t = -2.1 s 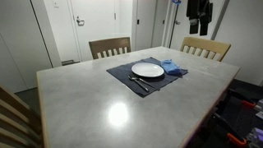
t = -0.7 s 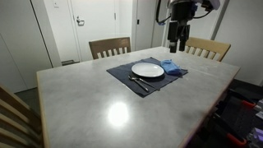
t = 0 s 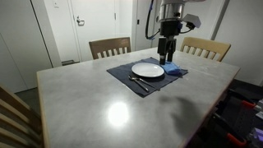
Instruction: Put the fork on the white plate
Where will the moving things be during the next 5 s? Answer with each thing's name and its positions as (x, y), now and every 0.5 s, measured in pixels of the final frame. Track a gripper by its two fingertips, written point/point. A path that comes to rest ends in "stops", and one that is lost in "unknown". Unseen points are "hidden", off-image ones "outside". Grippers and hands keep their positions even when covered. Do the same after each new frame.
gripper: (169, 61)/(163, 64) (169, 61)/(163, 64) (171, 66)/(163, 69) (167, 73)/(158, 76) (158, 76)/(149, 79) (156, 80)/(145, 83) (154, 82)/(144, 84) (153, 82)/(144, 84) (152, 83)/(145, 84) (151, 82)/(144, 83) (148, 81)/(144, 83)

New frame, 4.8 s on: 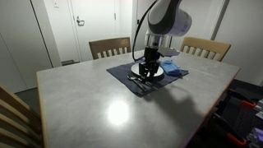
metal fork: (146, 83) (146, 83) (146, 83) (146, 83) (145, 83) (145, 82) (144, 79) (144, 76) (150, 71) (157, 74) (158, 75)
gripper: (150, 81)/(144, 83) (146, 81)/(142, 82) (145, 81)/(141, 82) (144, 82)/(142, 83) (143, 83)/(142, 83) (143, 83)/(142, 83) (141, 81)/(140, 81) (143, 76)/(141, 76) (152, 73)/(151, 73) (159, 75)/(158, 75) (159, 75)/(158, 75)

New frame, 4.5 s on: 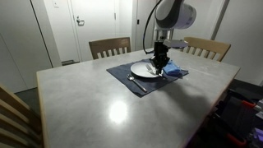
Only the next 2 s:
metal fork: (157, 74) (158, 75) (158, 75) (161, 78) (164, 78)

